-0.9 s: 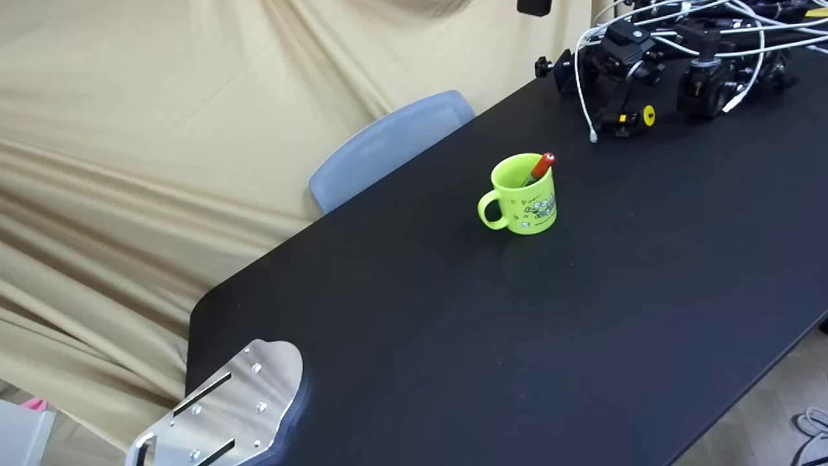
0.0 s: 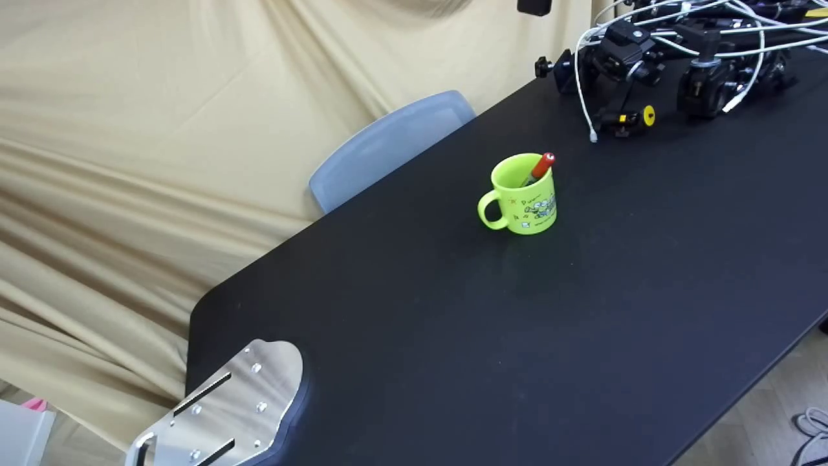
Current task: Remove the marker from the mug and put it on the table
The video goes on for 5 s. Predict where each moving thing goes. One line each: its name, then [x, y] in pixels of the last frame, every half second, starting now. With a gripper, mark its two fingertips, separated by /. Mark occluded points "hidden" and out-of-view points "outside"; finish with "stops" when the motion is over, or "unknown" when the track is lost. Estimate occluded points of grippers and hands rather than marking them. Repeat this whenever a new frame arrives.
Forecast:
marker with red cap: [528, 184] [528, 184] [528, 184] [528, 184] [528, 184] [528, 184] [528, 184] [528, 184] [528, 183] [530, 180] [552, 144]
gripper: outside/[537, 6] outside/[549, 27] [601, 44]/[547, 84] [586, 74]/[536, 112] [594, 105]/[547, 142] [594, 122]/[554, 159] [576, 131]/[542, 168] [557, 145]/[535, 171] [547, 155]/[539, 164] [548, 152]/[541, 160] [569, 114]/[561, 123]

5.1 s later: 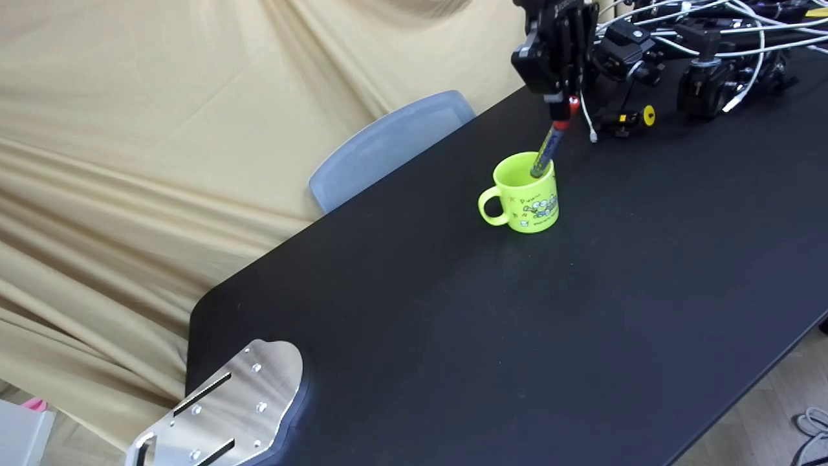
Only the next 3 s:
marker with red cap: [555, 138] [568, 102] [594, 100] [613, 123] [612, 145] [611, 164] [609, 179]
gripper: [570, 107]/[562, 115] [582, 62]/[573, 72] [615, 71]/[605, 81] [637, 100]/[626, 109] [633, 124]/[625, 133] [626, 130]/[619, 138] [636, 139]/[614, 165]

